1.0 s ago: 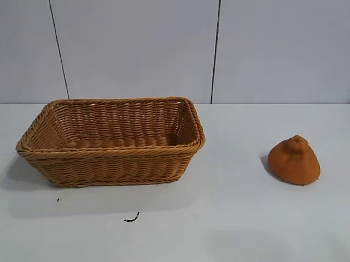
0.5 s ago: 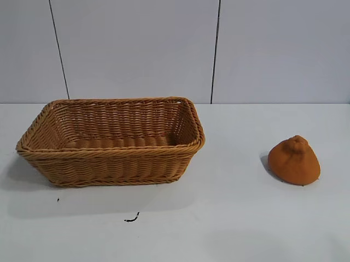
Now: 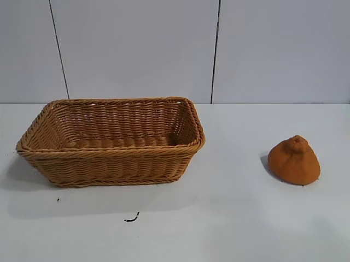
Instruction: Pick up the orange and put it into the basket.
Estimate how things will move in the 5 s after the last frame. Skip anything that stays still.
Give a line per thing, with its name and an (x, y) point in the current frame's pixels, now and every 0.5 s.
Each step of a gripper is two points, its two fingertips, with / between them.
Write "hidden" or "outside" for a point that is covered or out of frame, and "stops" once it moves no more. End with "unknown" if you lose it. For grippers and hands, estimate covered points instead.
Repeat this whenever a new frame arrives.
orange with knobby top: (294, 161) (294, 161) (294, 161) (294, 161) (295, 155) (297, 142) (286, 70) (228, 55) (136, 85) (128, 126) (124, 144)
black robot gripper: outside outside outside (278, 115)/(333, 115) (281, 149)/(324, 144) (296, 148)/(315, 137) (285, 78)/(303, 66) (227, 63)/(246, 50) (135, 93)/(156, 80) (113, 115)/(154, 105) (146, 109)/(195, 102)

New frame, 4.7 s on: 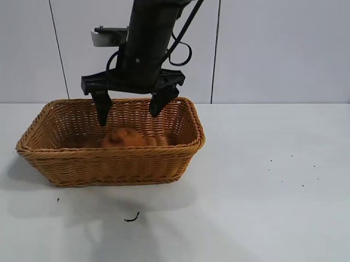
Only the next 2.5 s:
black robot gripper: (103, 126)/(154, 116) (179, 96)/(228, 91) (252, 71)/(300, 71) (273, 78)/(325, 78) (326, 115)/(344, 115) outside

